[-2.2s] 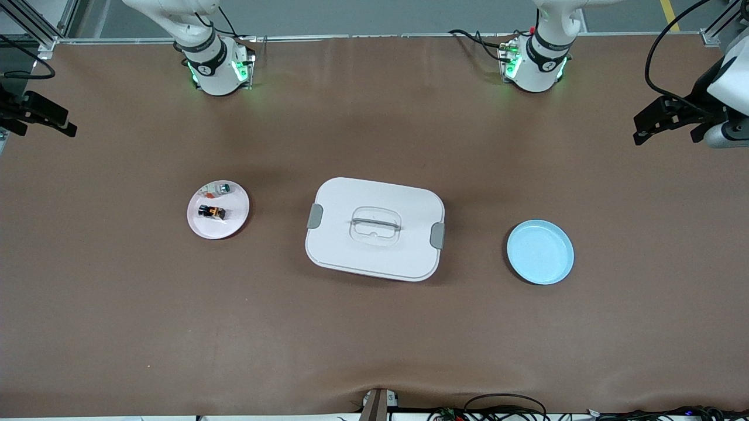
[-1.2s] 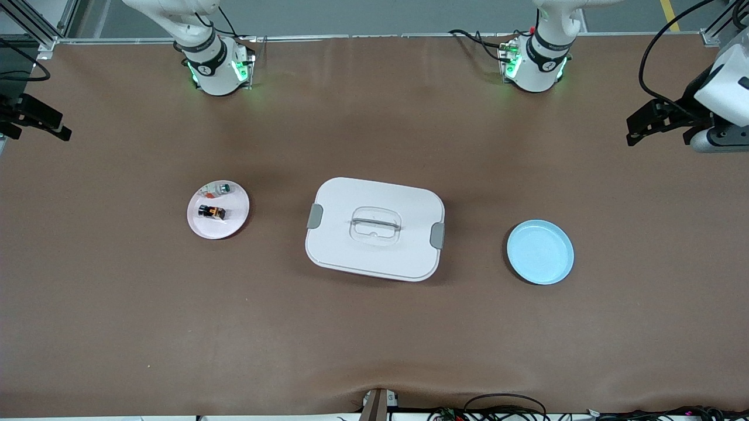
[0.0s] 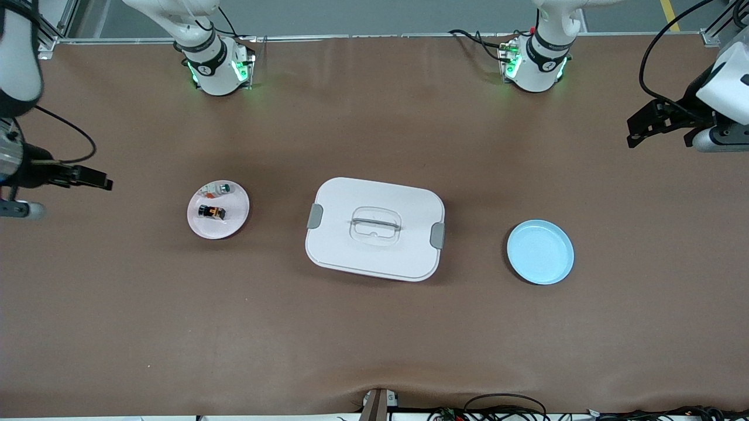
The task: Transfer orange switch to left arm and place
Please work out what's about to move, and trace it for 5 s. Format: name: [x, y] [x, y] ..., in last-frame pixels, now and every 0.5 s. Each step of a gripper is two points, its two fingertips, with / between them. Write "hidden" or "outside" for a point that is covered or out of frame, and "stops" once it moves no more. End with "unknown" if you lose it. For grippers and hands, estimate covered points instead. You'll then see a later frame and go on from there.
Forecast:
orange and black switch: [212, 212] [212, 212] [212, 212] [212, 212] [212, 212] [212, 212] [212, 212] [212, 212] [212, 212] [218, 211] [244, 206]
robot's right gripper: [72, 184]/[110, 186] [127, 199]/[161, 202] [159, 202]/[190, 206] [178, 208]/[207, 213] [188, 211]/[217, 215] [191, 209]/[220, 213] [193, 208]/[221, 213] [195, 209]/[223, 213] [200, 209]/[221, 213] [199, 205]/[219, 211] [204, 197]/[224, 208]

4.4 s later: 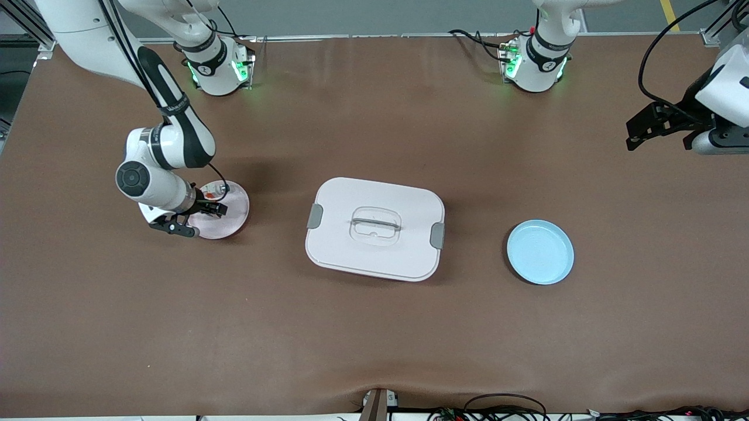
orange and black switch: [212, 212] [238, 207] [265, 202] [291, 197] [343, 216] [376, 216] [405, 212] [430, 207] [442, 197] stops
robot's left gripper: [630, 146]/[683, 146] [630, 148]/[682, 147] [626, 149]/[678, 149] [592, 148]/[639, 153] [562, 139]/[608, 148] [512, 157]/[558, 169] [464, 159]/[509, 169] [450, 159]/[495, 172] [440, 173]/[482, 187] [440, 179]/[477, 193] [437, 179]/[474, 193]
robot's right gripper: [200, 206]/[220, 211] [198, 200]/[219, 208] [228, 192]/[246, 208] [286, 181]/[300, 204] [347, 195]/[353, 226] [385, 197]/[384, 232] [421, 189]/[418, 224] [437, 188]/[434, 223] [450, 175]/[448, 210] [456, 177]/[451, 213] [457, 177]/[451, 213]

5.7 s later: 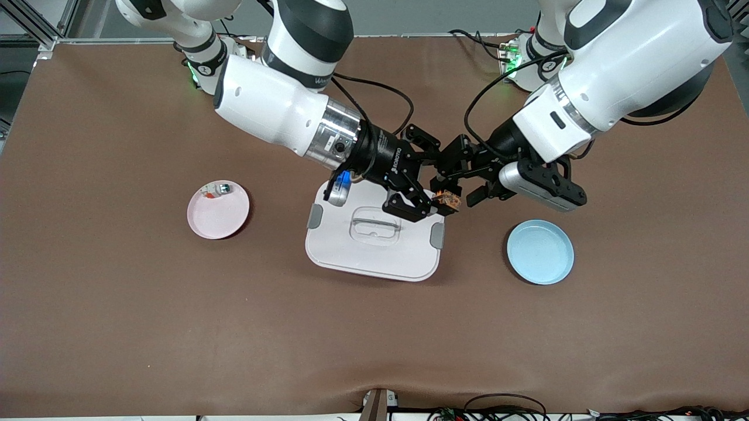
orange and black switch: [447, 196] [447, 198] [449, 201] [454, 205] [458, 210] hidden hidden hidden hidden [540, 246] [541, 246]
robot's left gripper: [432, 187]/[466, 201] [433, 190]/[452, 199] [433, 191]/[452, 199] [432, 194]/[451, 202] [444, 202]/[462, 209] [486, 214]/[504, 220] [513, 217]/[530, 222] [523, 223]/[538, 227] [530, 233]/[545, 237] [536, 244]/[550, 248] [535, 245]/[556, 250]
robot's right gripper: [458, 175]/[452, 212] [458, 177]/[452, 213] [458, 177]/[452, 213] [454, 172]/[444, 220] [414, 183]/[410, 232] [369, 179]/[378, 223] [318, 189]/[344, 217] [257, 206]/[294, 215] [177, 210]/[219, 208] [126, 203]/[169, 199] [94, 196]/[138, 195]

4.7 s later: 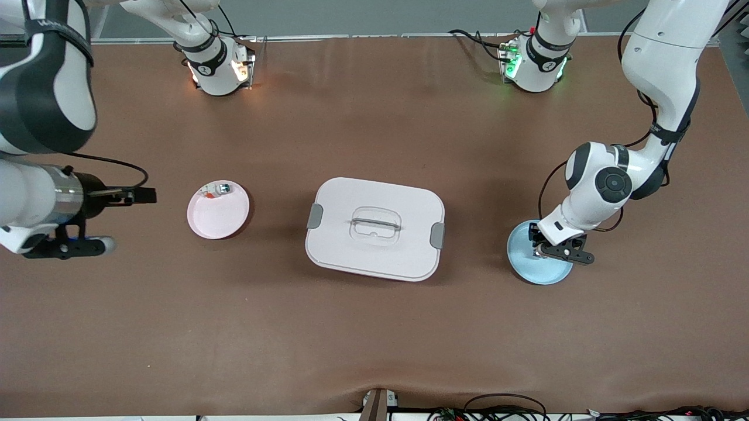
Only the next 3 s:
robot's left gripper: [535, 245]/[549, 248] [537, 247]/[565, 253] [567, 241]/[604, 247] [614, 215]/[661, 217] [656, 187]/[712, 186] [654, 154]/[710, 153] [645, 137]/[697, 137]
robot's right gripper: [110, 199]/[155, 197] [94, 196]/[138, 195] [83, 194]/[129, 195] [78, 188]/[122, 190] [80, 180]/[124, 182] [69, 178]/[112, 182] [56, 165]/[100, 173]

